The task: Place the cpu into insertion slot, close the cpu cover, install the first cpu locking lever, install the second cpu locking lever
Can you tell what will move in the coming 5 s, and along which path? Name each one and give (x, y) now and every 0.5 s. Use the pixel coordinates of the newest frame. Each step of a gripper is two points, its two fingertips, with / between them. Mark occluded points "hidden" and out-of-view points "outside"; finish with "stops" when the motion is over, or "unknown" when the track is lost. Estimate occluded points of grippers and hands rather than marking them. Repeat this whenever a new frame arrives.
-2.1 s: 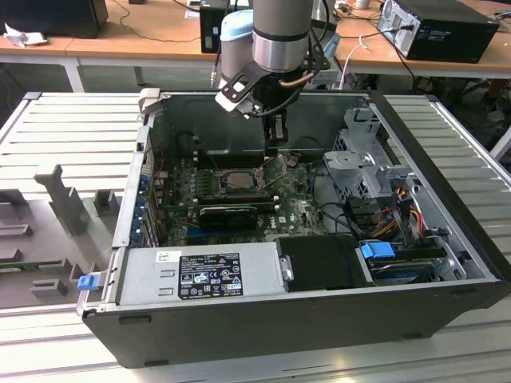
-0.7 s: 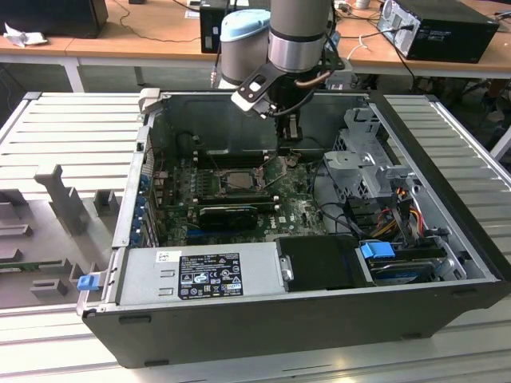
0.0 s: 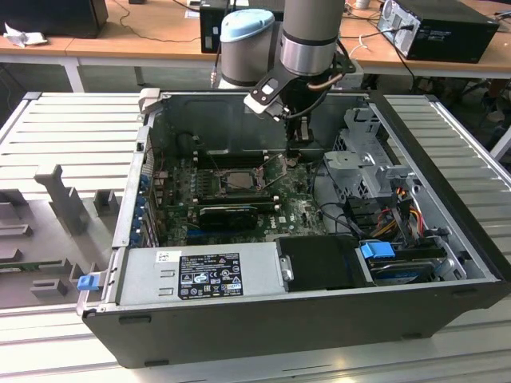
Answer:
metal CPU socket cover: (273, 171) (273, 171) (273, 171) (272, 170) (271, 170) (269, 169) (268, 169) (266, 168) (265, 168) stops
gripper: (293, 158)/(293, 158) (296, 164)/(296, 164) (294, 166)/(294, 165) (291, 166)/(291, 166) (289, 166)/(289, 166) (287, 166)/(287, 166) (285, 166)/(285, 166) (282, 166)/(282, 166) (281, 166)/(280, 166) (277, 166)/(277, 166) (274, 166)/(274, 166)

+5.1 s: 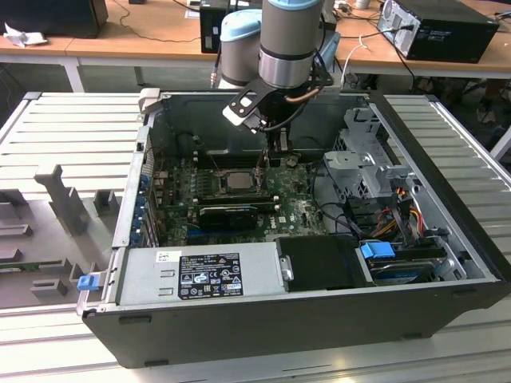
metal CPU socket cover: (261, 168) (260, 168) (259, 168) (254, 171) (243, 178) stops
gripper: (274, 166)/(273, 166) (272, 166)/(272, 166) (270, 167)/(270, 166) (268, 167)/(268, 166) (266, 167)/(266, 166) (265, 167)/(265, 166) (262, 167)/(262, 167) (258, 170)/(258, 170) (253, 172)/(253, 172) (246, 173)/(246, 172) (242, 173)/(242, 173)

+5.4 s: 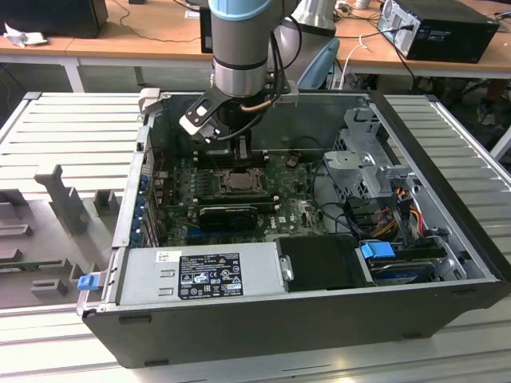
gripper: (240, 173)/(240, 173) (239, 173)/(239, 173) (239, 171)/(239, 171) (239, 169)/(239, 169) (239, 166)/(239, 166) (239, 165)/(239, 165) (240, 163)/(239, 163) (240, 160)/(240, 160) (240, 155)/(240, 155) (240, 150)/(240, 150) (240, 146)/(240, 146)

